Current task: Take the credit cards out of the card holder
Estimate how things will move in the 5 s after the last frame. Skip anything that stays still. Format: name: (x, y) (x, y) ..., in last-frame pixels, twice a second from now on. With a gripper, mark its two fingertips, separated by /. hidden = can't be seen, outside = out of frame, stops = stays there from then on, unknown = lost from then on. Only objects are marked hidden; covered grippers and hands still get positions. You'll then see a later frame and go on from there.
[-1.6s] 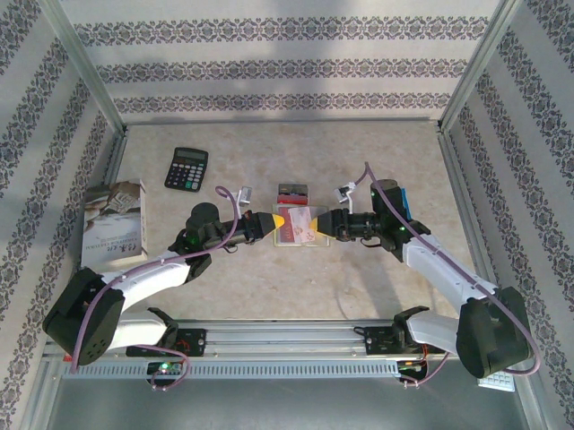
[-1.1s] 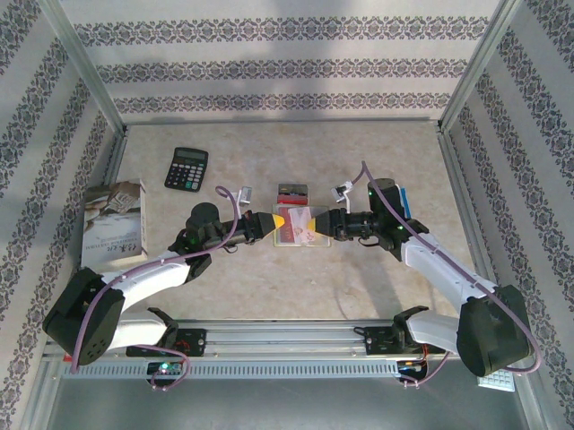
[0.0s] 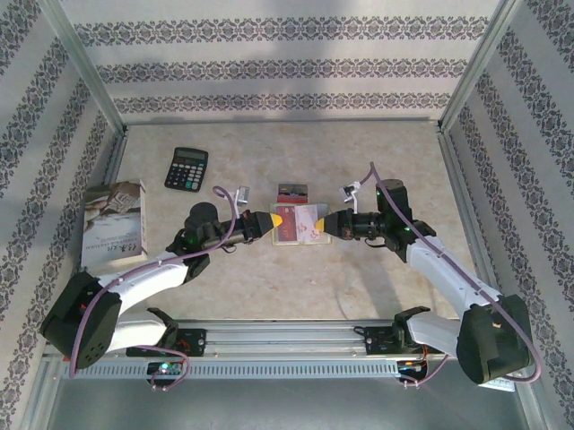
green card holder with clear sleeves: (300, 224) (295, 244) (290, 261) stops
white and pink card: (308, 224) (316, 223) (324, 223) (326, 230) (327, 232) (317, 239) (304, 243) (295, 244) (295, 245) (294, 245) (291, 240)
red VIP card: (286, 224) (281, 242) (277, 258) (279, 261) stops
robot's left gripper: (280, 218)/(281, 218) (274, 229)/(274, 229) (273, 254)/(274, 254) (274, 257)/(278, 254) (257, 240)/(270, 239) (266, 230)/(272, 249) (281, 235)/(282, 256) (289, 243)/(290, 254) (291, 245)/(292, 246) (294, 246)/(295, 247) (295, 242)/(295, 243)
robot's right gripper: (316, 227)/(316, 227) (326, 228)/(326, 229) (331, 227)/(331, 226) (334, 232)/(335, 232) (337, 232)/(337, 231) (325, 241)/(326, 241) (312, 242)/(312, 242) (305, 244)/(305, 243) (306, 246)/(305, 238) (307, 247)/(307, 230) (304, 244)/(304, 238)

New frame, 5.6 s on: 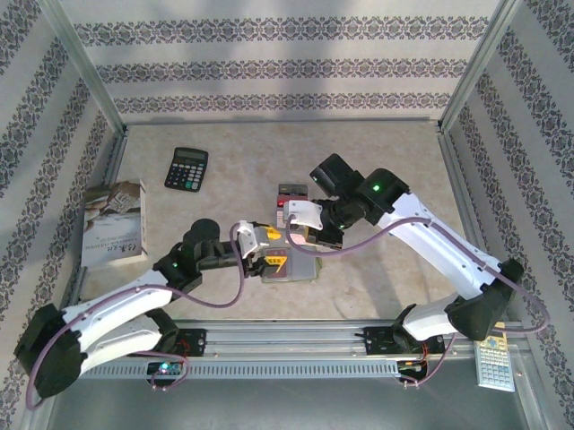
white and pink card: (299, 238) (291, 221) stops
robot's left gripper: (281, 236)/(286, 257) (225, 227)/(243, 241) (211, 233)/(232, 244) (211, 233)/(232, 244) (214, 235)/(235, 246) stops
robot's right gripper: (305, 239)/(305, 238) (296, 222)/(296, 222) (292, 211)/(292, 210) (291, 211)/(291, 210) (293, 211)/(293, 211) (292, 210)/(292, 209) (292, 207)/(292, 207) (292, 209)/(292, 208) stops

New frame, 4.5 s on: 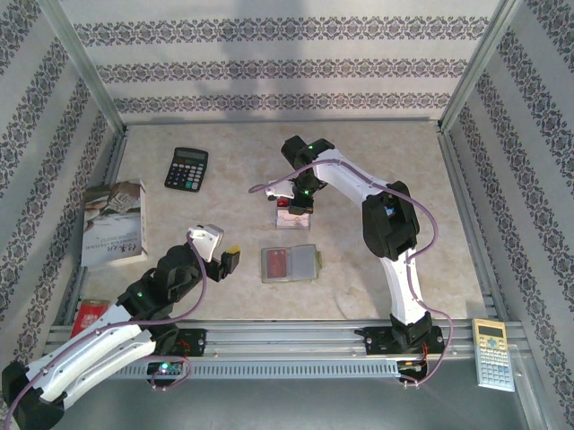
robot's left gripper: (217, 236)/(237, 247) (216, 236)/(237, 247) (216, 236)/(238, 247) (212, 235)/(237, 244) (210, 242)/(234, 241) (219, 255)/(227, 248) (229, 263)/(235, 258) (235, 260)/(241, 255) (255, 259)/(262, 254) (260, 261)/(268, 255) (268, 258)/(274, 254)
robot's right gripper: (291, 213)/(291, 212) (292, 213)/(292, 210) (292, 211)/(292, 206) (294, 191)/(299, 182) (296, 224)/(318, 211) (277, 255)/(300, 239) (283, 264)/(296, 257) (304, 265)/(308, 263) stops

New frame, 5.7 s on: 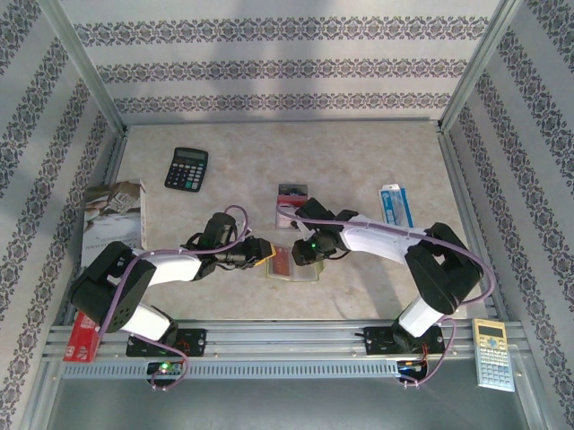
green card holder with clear sleeves: (294, 262) (295, 262) (295, 262) (295, 262) (294, 262) (295, 262) (296, 257) (297, 252) (298, 240) stops
red VIP card: (281, 262) (282, 261) (283, 260) (283, 260) (283, 260) (283, 260) (284, 255) (285, 250) (287, 239) stops
robot's left gripper: (272, 254)/(277, 251) (274, 253)/(277, 250) (274, 251)/(277, 249) (274, 251)/(276, 249) (275, 255)/(278, 253) (277, 254)/(278, 253) (278, 253)/(279, 253) (278, 250)/(279, 249) (278, 232)/(278, 232) stops
robot's right gripper: (296, 260)/(304, 257) (282, 259)/(295, 255) (276, 263)/(288, 259) (281, 263)/(293, 259) (293, 262)/(306, 258) (316, 256)/(330, 253) (285, 257)/(290, 258) (299, 251)/(304, 253) (309, 237)/(312, 239) (301, 234)/(302, 235) (296, 239)/(298, 240)

